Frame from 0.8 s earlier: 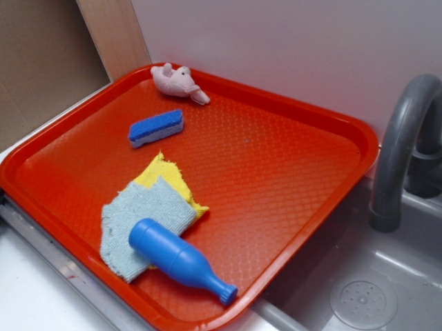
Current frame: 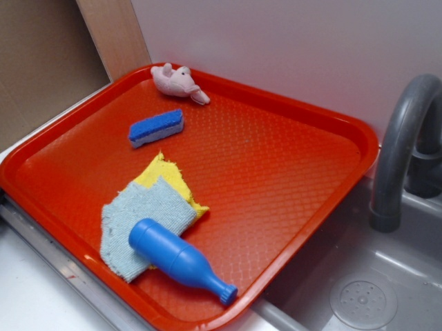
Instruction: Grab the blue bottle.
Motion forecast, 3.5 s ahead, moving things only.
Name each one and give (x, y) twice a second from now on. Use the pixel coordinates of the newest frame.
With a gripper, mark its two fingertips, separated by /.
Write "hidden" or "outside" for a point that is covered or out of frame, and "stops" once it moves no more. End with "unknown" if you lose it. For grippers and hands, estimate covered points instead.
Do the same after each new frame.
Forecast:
blue plastic bottle: (177, 259) (177, 259) (177, 259) (177, 259) (177, 259) (165, 240) (153, 221) (143, 205)
robot's right gripper: outside (71, 11)/(55, 57) (147, 85)/(107, 131) (184, 160)/(137, 204) (190, 231)/(141, 272) (197, 259)/(148, 300) (187, 258)/(150, 294) (158, 155)/(139, 188)

